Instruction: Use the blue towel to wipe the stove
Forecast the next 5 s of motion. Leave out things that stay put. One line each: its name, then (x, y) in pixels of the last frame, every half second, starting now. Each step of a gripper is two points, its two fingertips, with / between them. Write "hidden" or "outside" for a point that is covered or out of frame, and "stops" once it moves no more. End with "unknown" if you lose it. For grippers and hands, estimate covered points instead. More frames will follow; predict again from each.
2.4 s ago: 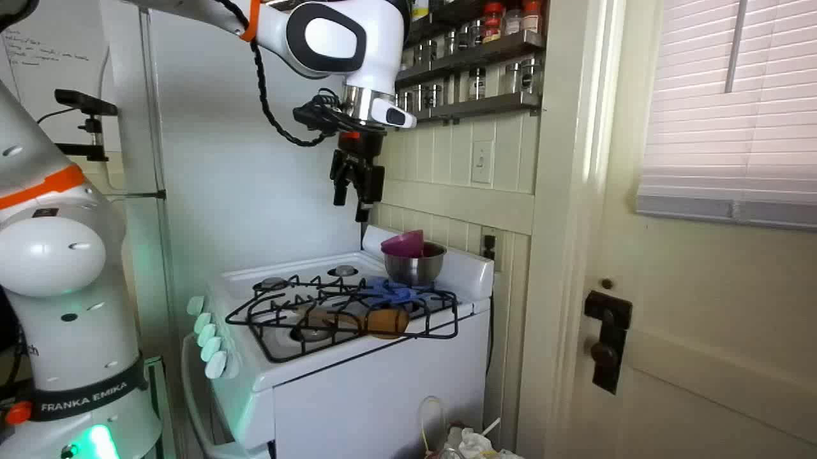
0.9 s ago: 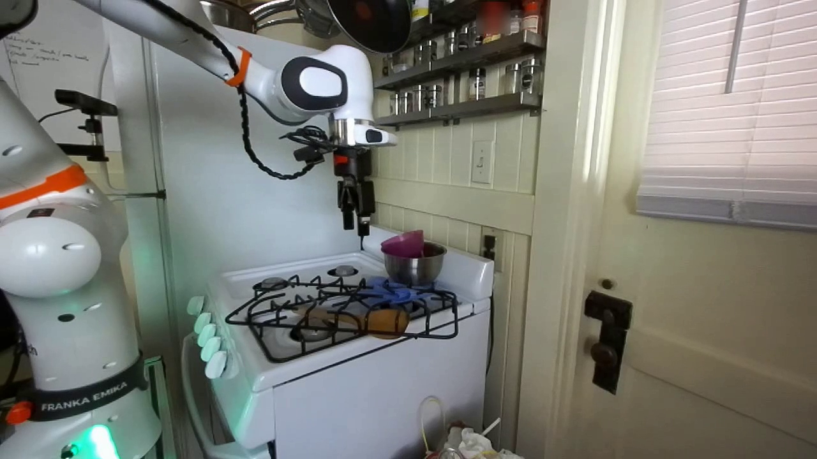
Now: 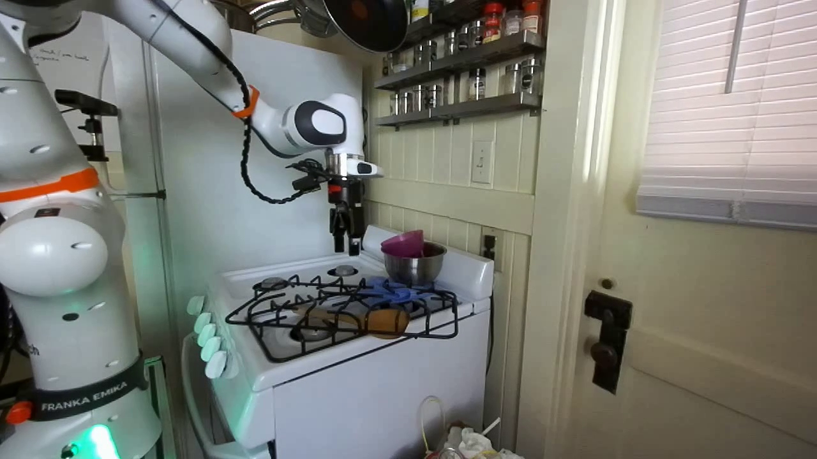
gripper: (355, 256)/(341, 253) (364, 255)/(355, 258) (367, 259)/(358, 261) (368, 263)/(363, 266) (381, 268)/(376, 273) (378, 269)/(374, 277) (375, 269)/(374, 279) (375, 277)/(374, 287) (374, 282)/(372, 286) (373, 281)/(373, 281) (378, 265)/(378, 265)

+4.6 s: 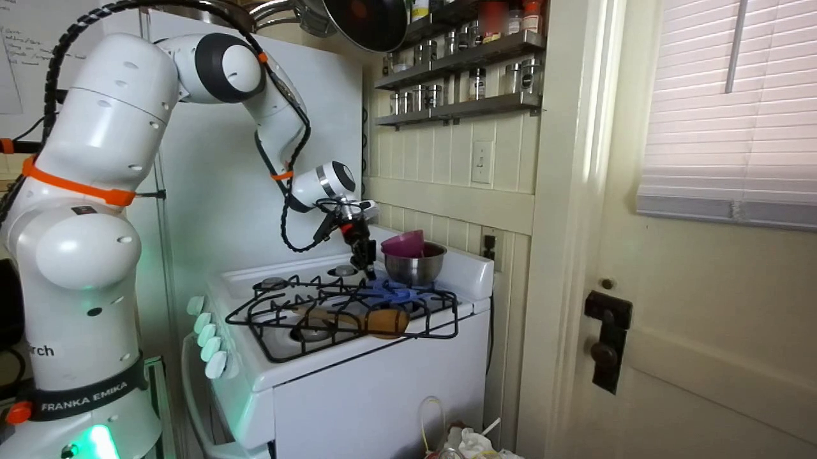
blue towel: (389, 293) (387, 287) (383, 280) (378, 272) (373, 266) (365, 259) (350, 249) (342, 236) (340, 231) (343, 228) (345, 227)
gripper: (374, 279)/(374, 279) (378, 262)/(378, 262) (370, 252)/(369, 252) (357, 237)/(356, 237) (345, 226)/(345, 226) (341, 212)/(340, 212) (333, 195)/(332, 195) (324, 176)/(324, 177) (322, 170)/(322, 170) (328, 166)/(327, 166) (331, 169)/(331, 169)

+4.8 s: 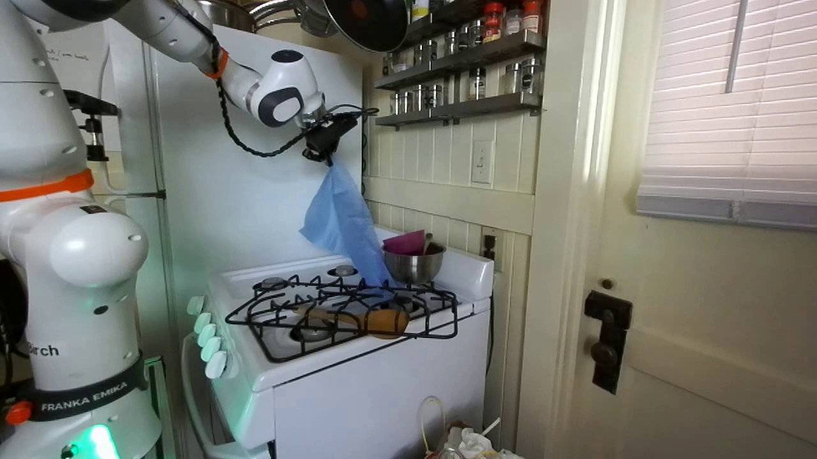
blue towel: (345, 226) (346, 228) (343, 224) (321, 214) (306, 220) (301, 245) (298, 260) stops
gripper: (330, 166)/(329, 166) (332, 169)/(331, 169) (330, 167)/(329, 167) (302, 147)/(302, 148) (311, 155)/(311, 155) (314, 194)/(313, 194) (298, 226)/(297, 226) (289, 235)/(289, 235) (285, 232)/(285, 232) (291, 242)/(291, 242) (284, 252)/(283, 252)

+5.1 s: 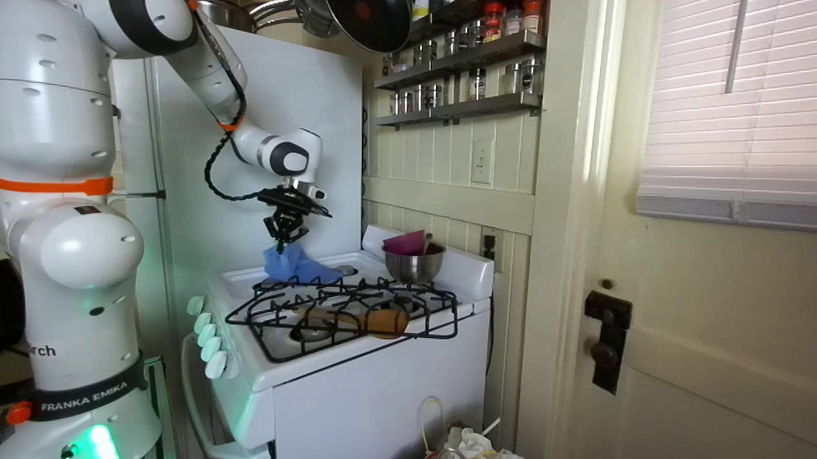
gripper: (281, 253)/(280, 253) (287, 252)/(276, 248) (293, 244)/(271, 236) (305, 238)/(283, 228) (295, 221)/(275, 207) (298, 254)/(280, 238) (309, 275)/(290, 262) (309, 272)/(291, 263) (302, 272)/(288, 263) (304, 274)/(289, 265) (299, 281)/(286, 273)

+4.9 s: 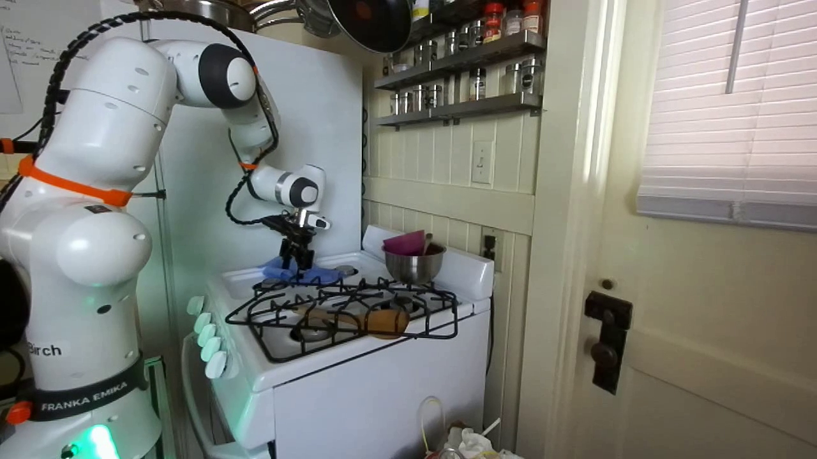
blue towel: (300, 272) (301, 272) (301, 272) (304, 273) (311, 276) (319, 279) (331, 278) (350, 274) (358, 271) (362, 269) (367, 267)
gripper: (299, 280)/(286, 272) (298, 279)/(292, 276) (299, 278)/(298, 278) (298, 283)/(297, 283) (301, 289)/(301, 289) (310, 287)/(310, 287) (331, 280)/(331, 280) (353, 276)/(353, 276) (365, 273)/(365, 273) (369, 273)/(369, 272) (380, 272)/(379, 272)

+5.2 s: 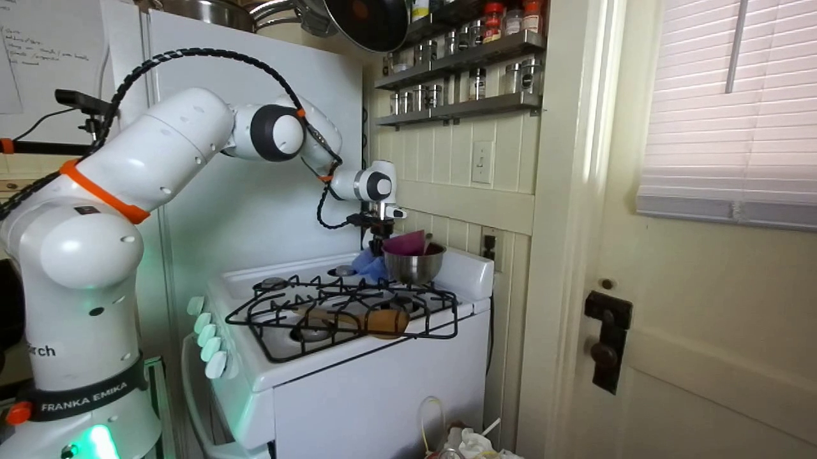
blue towel: (369, 265) (365, 262) (362, 259) (359, 256) (359, 256) (352, 257) (349, 258) (345, 259) (341, 260) (317, 265) (301, 269)
gripper: (381, 271)/(381, 271) (377, 265)/(376, 265) (371, 262)/(370, 262) (363, 260)/(362, 260) (362, 259)/(361, 259) (350, 260)/(349, 259) (347, 263)/(347, 262) (344, 263)/(343, 263) (339, 263)/(338, 263) (315, 268)/(314, 268) (298, 273)/(298, 272)

